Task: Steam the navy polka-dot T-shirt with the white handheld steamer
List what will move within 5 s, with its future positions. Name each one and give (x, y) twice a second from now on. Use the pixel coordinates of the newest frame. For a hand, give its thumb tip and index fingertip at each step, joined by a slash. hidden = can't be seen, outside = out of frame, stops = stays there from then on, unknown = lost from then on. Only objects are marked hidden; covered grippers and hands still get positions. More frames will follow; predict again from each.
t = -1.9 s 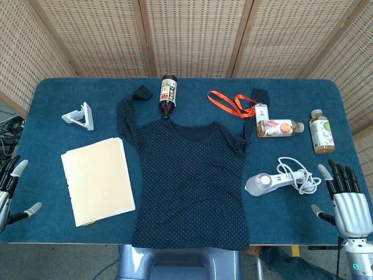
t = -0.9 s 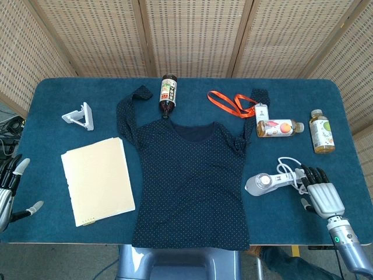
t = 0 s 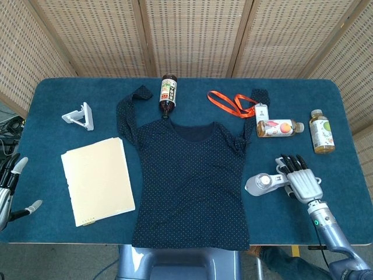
white handheld steamer: (280, 181) (278, 179) (274, 177) (274, 175) (261, 169) (224, 168) (193, 177) (189, 180) (209, 174) (225, 168) (217, 175)
left robot hand: (41, 201)/(27, 157) (41, 199)/(27, 156) (42, 199)/(29, 156) (43, 199)/(29, 157) (44, 199)/(31, 156) (44, 196)/(30, 152) (43, 193)/(30, 150) (45, 193)/(31, 150) (47, 194)/(35, 151) (49, 194)/(38, 152) (49, 195)/(38, 152)
right robot hand: (286, 186)/(277, 159) (281, 183)/(269, 158) (278, 183)/(267, 163) (279, 182)/(269, 163) (268, 175)/(257, 156) (228, 173)/(217, 155) (194, 179)/(182, 165) (192, 183)/(179, 170) (213, 177)/(201, 163) (230, 172)/(219, 158) (220, 179)/(208, 165)

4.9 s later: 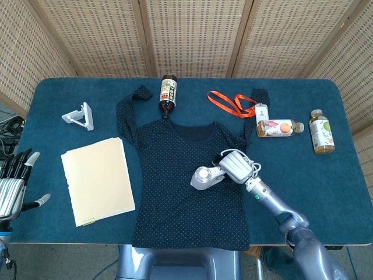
white handheld steamer: (221, 171) (198, 191) (210, 186) (227, 180) (239, 177) (227, 186) (213, 205) (211, 211) (227, 195) (241, 182) (268, 159)
right robot hand: (225, 176)/(213, 161) (199, 194)/(185, 182) (213, 189)/(200, 176) (231, 183)/(219, 168) (243, 180)/(231, 165) (231, 189)/(218, 175) (214, 208)/(199, 197) (212, 215)/(197, 205) (230, 199)/(217, 186) (245, 185)/(233, 171) (274, 164)/(263, 148)

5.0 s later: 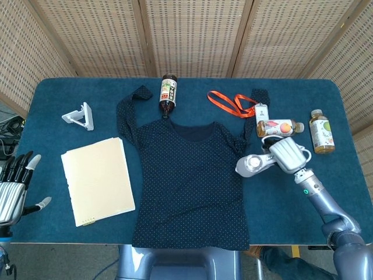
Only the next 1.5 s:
white handheld steamer: (268, 159) (283, 159) stops
right robot hand: (274, 164)/(263, 148) (288, 166)/(280, 146) (287, 167)/(280, 131) (284, 179)/(276, 143)

